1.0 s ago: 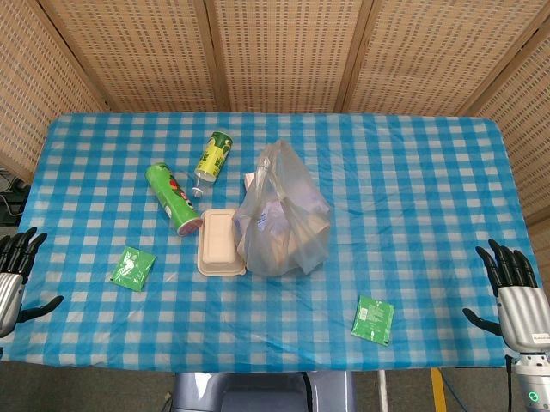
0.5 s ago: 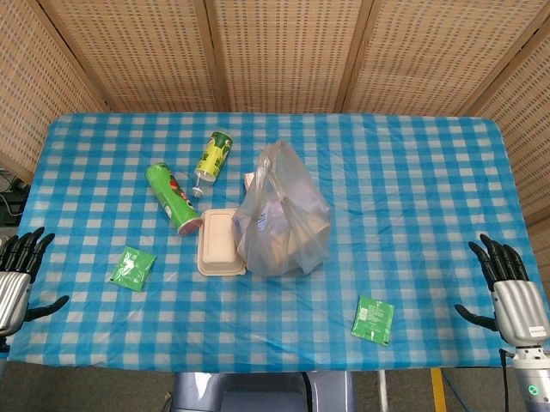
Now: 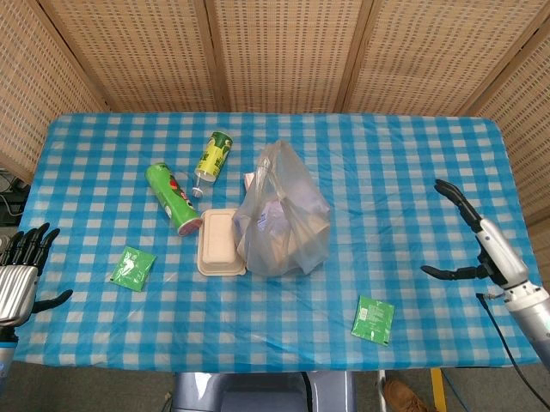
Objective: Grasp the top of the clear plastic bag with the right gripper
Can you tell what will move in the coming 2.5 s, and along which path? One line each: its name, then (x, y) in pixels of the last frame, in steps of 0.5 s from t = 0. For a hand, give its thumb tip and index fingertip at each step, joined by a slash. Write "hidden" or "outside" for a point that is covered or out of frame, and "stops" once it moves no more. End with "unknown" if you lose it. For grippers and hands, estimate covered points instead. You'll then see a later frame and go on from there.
clear plastic bag with contents: (283, 217) (283, 217) (282, 217) (278, 218) (269, 220) (273, 220)
left robot hand: (71, 292)/(58, 230) (70, 287)/(56, 225) (64, 282)/(46, 221) (60, 279)/(40, 218) stops
right robot hand: (422, 268)/(437, 181) (344, 243)/(334, 160) (289, 240)/(272, 173) (245, 231)/(228, 177) (224, 208)/(214, 168) (242, 183)/(248, 167)

